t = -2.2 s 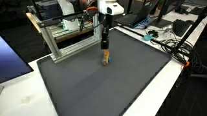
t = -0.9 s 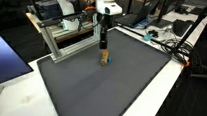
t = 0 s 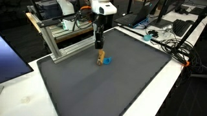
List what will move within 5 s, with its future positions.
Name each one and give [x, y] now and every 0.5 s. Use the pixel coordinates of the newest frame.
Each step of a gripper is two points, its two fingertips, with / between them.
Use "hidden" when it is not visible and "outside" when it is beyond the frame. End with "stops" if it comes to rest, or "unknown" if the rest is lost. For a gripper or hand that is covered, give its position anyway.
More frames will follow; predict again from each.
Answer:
wooden roller with handle: [101, 56] [85, 54] [87, 52] [91, 50] [95, 48] [95, 47] [96, 49] [99, 50] [103, 52] [105, 54] [106, 54]
gripper: [99, 45]/[100, 42] [84, 45]/[86, 41] [80, 45]/[84, 41] [85, 41]/[91, 38] [90, 35]/[97, 33] [91, 33]/[99, 33] [92, 37]/[100, 37] [94, 38]/[101, 39] [100, 40]/[106, 41] [102, 42]/[109, 43] [103, 43]/[110, 44]

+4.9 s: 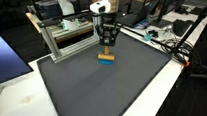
wooden roller with handle: [106, 54] [107, 53] [107, 53] [107, 54] [107, 55] [107, 57] [107, 61] [107, 64] [106, 62] [105, 58] [107, 55]
gripper: [103, 42]/[110, 43] [104, 43]/[110, 44] [104, 43]/[111, 44] [104, 44]/[111, 44] [104, 45]/[111, 46] [104, 46]/[111, 47] [104, 48]/[112, 48] [104, 52]/[112, 52] [101, 51]/[109, 51] [102, 43]/[110, 42] [104, 43]/[111, 43]

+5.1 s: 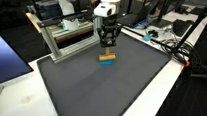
wooden roller with handle: [107, 54] [108, 55] [108, 56] [109, 57] [109, 58] [110, 61] [109, 63] [106, 58] [107, 54] [108, 55] [108, 56]
gripper: [105, 44]/[112, 43] [105, 44]/[112, 44] [106, 46]/[113, 45] [106, 46]/[113, 45] [107, 47]/[114, 46] [108, 50]/[115, 49] [106, 51]/[114, 50] [101, 46]/[109, 45] [106, 41]/[113, 41] [105, 44]/[112, 44] [106, 46]/[113, 46]

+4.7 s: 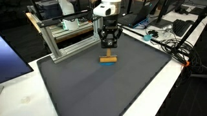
wooden roller with handle: [108, 56] [108, 56] [108, 55] [107, 53] [103, 47] [99, 37] [94, 26] [92, 23] [91, 23] stops
gripper: [106, 45]/[113, 45] [106, 46]/[113, 46] [106, 44]/[113, 44] [105, 42]/[112, 42] [101, 38]/[107, 37] [92, 17]/[99, 16] [88, 9]/[94, 7] [85, 7]/[91, 6] [84, 7]/[89, 6] [85, 10]/[91, 9] [85, 11]/[90, 10]

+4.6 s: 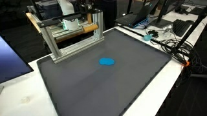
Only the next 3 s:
gripper: [85, 11]/[91, 10] [84, 11]/[90, 10] [83, 11]/[91, 9] [83, 7]/[94, 6] outside [99, 4]/[111, 3] [102, 9]/[114, 8]

